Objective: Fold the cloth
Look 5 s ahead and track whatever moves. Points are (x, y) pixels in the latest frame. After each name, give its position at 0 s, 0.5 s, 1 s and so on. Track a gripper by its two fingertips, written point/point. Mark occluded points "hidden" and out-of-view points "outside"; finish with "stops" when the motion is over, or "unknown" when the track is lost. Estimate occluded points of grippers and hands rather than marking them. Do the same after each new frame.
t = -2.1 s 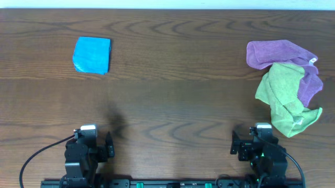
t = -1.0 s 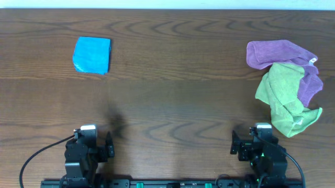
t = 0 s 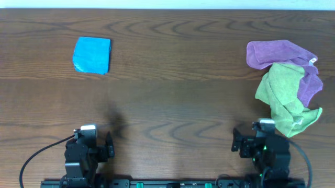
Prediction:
light green cloth with white tag: (285, 99) (285, 99) (285, 99) (285, 99) (281, 98) (260, 92) (239, 87) (248, 88) (275, 95) (273, 94) (230, 88)
robot's right gripper: (235, 129)/(262, 130) (247, 105)/(277, 111) (273, 81)/(301, 96) (275, 85)/(302, 97) (265, 92)/(289, 100) (277, 94)/(277, 94) (255, 72)/(255, 72) (247, 74)/(247, 74) (293, 86)/(305, 90) (279, 88)/(279, 88) (215, 78)/(215, 78)

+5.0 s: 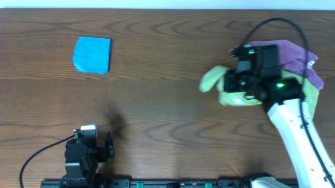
light green cloth with white tag: (233, 87) (185, 94) (183, 76) (179, 64) (178, 64) (178, 64) (178, 64) (182, 62) (200, 57) (203, 58) (203, 58)
robot's right gripper: (220, 77)/(220, 77) (182, 81)/(182, 81) (190, 57)/(190, 57) (206, 50)/(223, 48) (187, 65)/(200, 64) (190, 67)/(202, 66) (195, 67)/(198, 66) (206, 53)/(206, 53) (228, 28)/(244, 29) (203, 62)/(219, 59) (186, 74)/(201, 66)

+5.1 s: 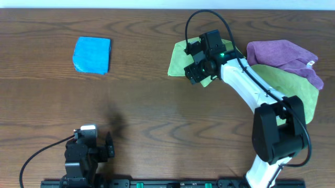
light green cloth with white tag: (203, 58) (203, 59) (200, 70) (188, 102) (188, 100) stops
robot's left gripper: (84, 135)/(109, 134) (84, 135)/(109, 134) (84, 135)/(109, 134) (84, 135)/(109, 134) (84, 135)/(109, 134) (84, 135)/(109, 134) (84, 134)/(110, 134) (93, 132)/(117, 130) (111, 116)/(131, 111) (127, 114)/(140, 100) (143, 117)/(153, 101)
robot's right gripper: (186, 75)/(201, 67) (192, 75)/(195, 73) (187, 79)/(187, 79) (178, 93)/(188, 80) (183, 101)/(199, 91) (191, 113)/(212, 106) (196, 130)/(217, 128) (194, 132)/(214, 132) stops

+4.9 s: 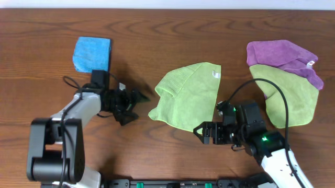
robot's left gripper: (138, 116)/(149, 100) (149, 119)/(160, 104) (148, 119)/(156, 107) (150, 124)/(157, 112) (153, 120)/(154, 118) (152, 116)/(152, 116) (150, 109)/(151, 108) (146, 113)/(148, 112) (144, 111)/(150, 107) (146, 113)/(153, 108) (156, 109)/(156, 109)
robot's right gripper: (194, 131)/(214, 131) (194, 130)/(214, 130) (194, 130)/(214, 130) (194, 130)/(214, 130) (194, 129)/(214, 130) (196, 133)/(216, 134) (198, 133)/(218, 136) (197, 132)/(216, 139) stops

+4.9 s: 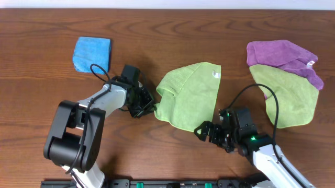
light green cloth with white tag: (189, 98) (189, 98) (189, 98) (188, 97) (182, 69) (175, 57) (177, 60) (168, 74) (181, 96) (196, 111) (202, 118)
robot's left gripper: (155, 110)/(156, 109) (150, 111)/(150, 111) (149, 112)/(149, 112) (148, 115)/(149, 115) (140, 67)/(140, 67) (133, 57)/(133, 57) (127, 49)/(127, 48) (128, 77)/(128, 76) (126, 112)/(127, 111) (129, 110)/(129, 110) (133, 106)/(133, 106)
robot's right gripper: (195, 131)/(213, 139) (195, 131)/(214, 139) (192, 123)/(208, 131) (199, 129)/(199, 129) (201, 64)/(201, 64) (204, 48)/(204, 48) (204, 38)/(204, 38) (206, 70)/(206, 70) (216, 106)/(216, 106) (229, 125)/(241, 128) (213, 109)/(229, 111)

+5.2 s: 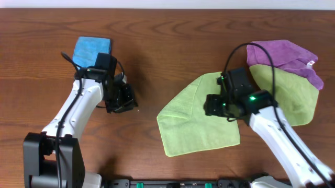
robot's left gripper: (134, 107)/(138, 105) (134, 110)/(149, 101) (139, 111)/(152, 102) stops
robot's right gripper: (203, 107)/(218, 109) (186, 109)/(200, 111) (182, 110)/(192, 112) (184, 110)/(189, 110) (185, 109)/(185, 109) (180, 107)/(190, 109) (185, 109)/(193, 110) (186, 109)/(191, 110) (186, 109)/(191, 110) (187, 108)/(187, 108) (176, 98)/(176, 98)

